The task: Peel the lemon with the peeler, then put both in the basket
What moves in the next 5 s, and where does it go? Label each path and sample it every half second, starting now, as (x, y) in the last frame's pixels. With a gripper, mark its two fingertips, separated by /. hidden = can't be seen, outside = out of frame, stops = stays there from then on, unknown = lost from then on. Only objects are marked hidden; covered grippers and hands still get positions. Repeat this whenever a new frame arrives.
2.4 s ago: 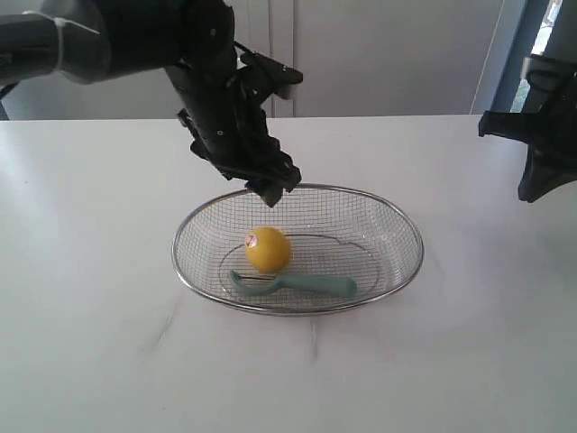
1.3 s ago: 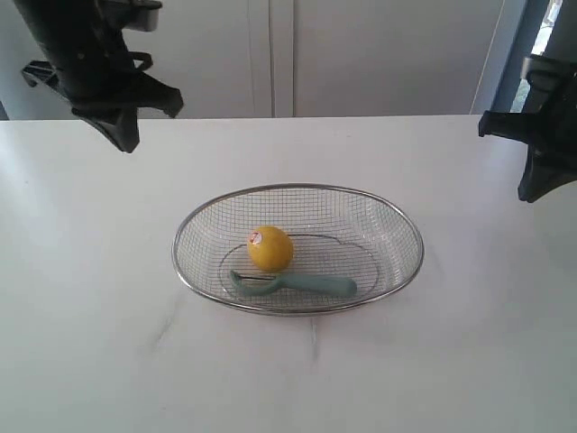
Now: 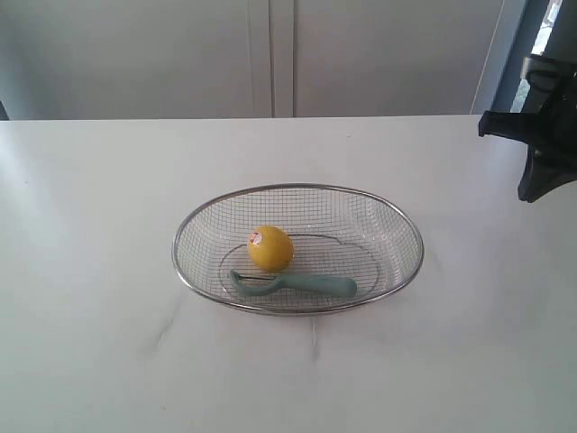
robot's right gripper: (523, 199)/(523, 199) (523, 198)/(523, 198) (523, 198)/(523, 198) (523, 198)/(523, 198) (522, 195)/(522, 195) (522, 195)/(522, 195) (522, 193)/(522, 193) (521, 192)/(521, 192) (521, 192)/(521, 192) (555, 179)/(555, 179) outside

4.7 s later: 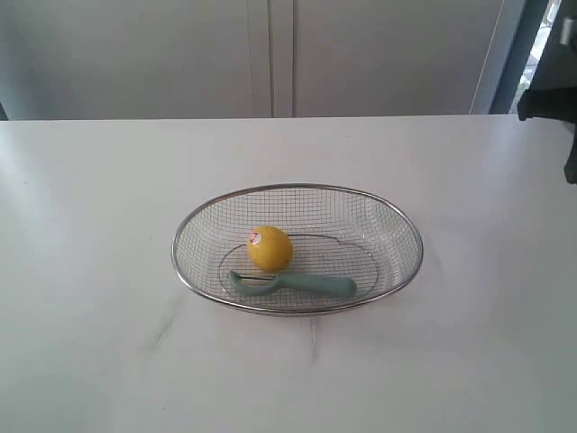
robot's right gripper: (571, 180)/(571, 181) outside outside outside outside outside outside outside outside stops

